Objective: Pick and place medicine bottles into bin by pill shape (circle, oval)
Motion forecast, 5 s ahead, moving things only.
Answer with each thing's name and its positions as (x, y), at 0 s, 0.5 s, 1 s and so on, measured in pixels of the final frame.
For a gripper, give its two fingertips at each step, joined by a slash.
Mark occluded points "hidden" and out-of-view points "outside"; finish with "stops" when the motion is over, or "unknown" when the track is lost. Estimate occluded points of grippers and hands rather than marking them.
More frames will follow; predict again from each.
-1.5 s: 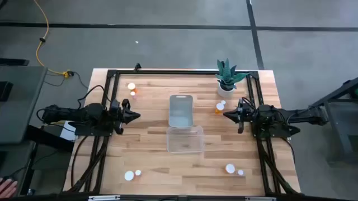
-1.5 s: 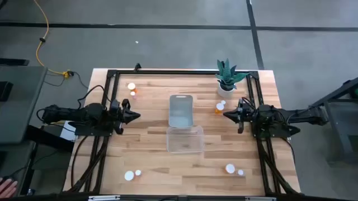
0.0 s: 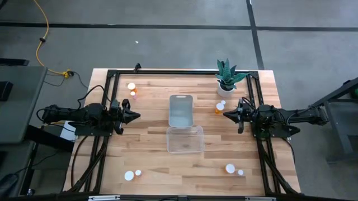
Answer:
robot's left gripper: (140, 116)/(140, 116) (140, 116)/(140, 116) (140, 116)/(140, 116) (140, 116)/(140, 116) (140, 116)/(140, 116) (140, 115)/(140, 115) (137, 101)/(137, 101) (153, 104)/(153, 104) (152, 102)/(152, 102) (152, 99)/(152, 99) (145, 83)/(147, 85)
robot's right gripper: (223, 114)/(223, 114) (223, 114)/(223, 114) (223, 114)/(223, 114) (223, 114)/(223, 114) (223, 114)/(223, 114) (223, 114)/(223, 114) (223, 114)/(223, 114) (223, 114)/(223, 114) (239, 91)/(239, 91) (216, 98)/(216, 98) (211, 95)/(211, 95)

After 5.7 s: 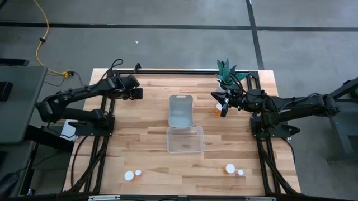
small white-capped pink bottle: hidden hidden hidden hidden hidden (162, 118) (170, 130) hidden hidden hidden hidden
robot's left gripper: (127, 95)/(134, 95) (130, 95)/(137, 95) (130, 94)/(137, 94) (132, 94)/(137, 94) (134, 95)/(137, 95) (154, 103)/(156, 104) (173, 131)/(172, 135) (176, 134)/(176, 138) (180, 138)/(180, 142) (182, 139)/(183, 143) (183, 139)/(183, 145)

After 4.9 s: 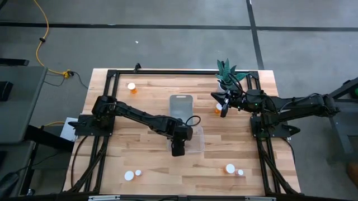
robot's left gripper: (183, 139)/(183, 144) (183, 138)/(184, 145) (183, 109)/(184, 116) (157, 95)/(157, 98) (147, 96)/(147, 96) (148, 97)/(148, 97) stops
robot's right gripper: (211, 94)/(211, 94) (211, 94)/(211, 94) (211, 94)/(211, 94) (210, 96)/(210, 96) (210, 96)/(210, 96) (226, 141)/(226, 136) (243, 171)/(247, 166) (243, 175)/(249, 172) (240, 175)/(245, 171) stops

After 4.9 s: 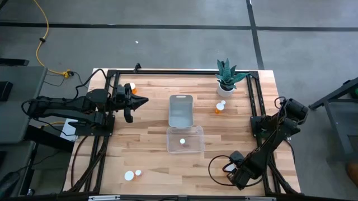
robot's right gripper: (239, 174)/(244, 170) (241, 174)/(244, 171) (243, 162)/(245, 159) (205, 141)/(206, 138) (196, 138)/(198, 135) (196, 140)/(199, 137) (194, 139)/(198, 135) (193, 132)/(196, 128) (207, 118)/(210, 113) (218, 124)/(220, 119) (212, 115)/(214, 110)

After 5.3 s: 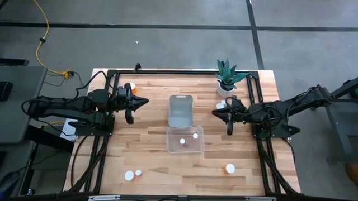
small white-capped pink bottle: (139, 173) (139, 173) (139, 173) hidden hidden hidden hidden hidden hidden (159, 136) hidden
robot's left gripper: (149, 100)/(149, 100) (149, 104)/(149, 106) (150, 110)/(150, 120) (140, 151)/(136, 162) (142, 169)/(139, 181) (139, 168)/(139, 179) (139, 169)/(138, 177) (139, 170)/(138, 176) (139, 165)/(138, 170) (162, 134)/(161, 138) (174, 139)/(172, 143)

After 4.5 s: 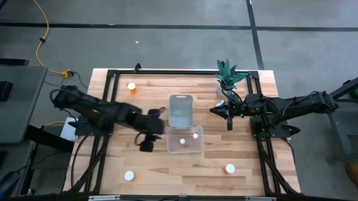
small white-capped pink bottle: (159, 136) hidden hidden hidden hidden (175, 140) stops
robot's left gripper: (162, 134)/(161, 138) (174, 139)/(172, 143) (176, 137)/(174, 141) (176, 137)/(174, 143) (178, 128)/(175, 136) (170, 106)/(170, 114) (149, 99)/(148, 105) (148, 106)/(148, 106) stops
robot's right gripper: (210, 110)/(210, 110) (210, 110)/(210, 110) (210, 110)/(210, 110) (210, 110)/(210, 110) (210, 110)/(210, 110) (210, 110)/(210, 110) (210, 109)/(210, 109) (210, 105)/(210, 105) (215, 97)/(219, 96) (225, 101)/(232, 103) (222, 98)/(228, 101)

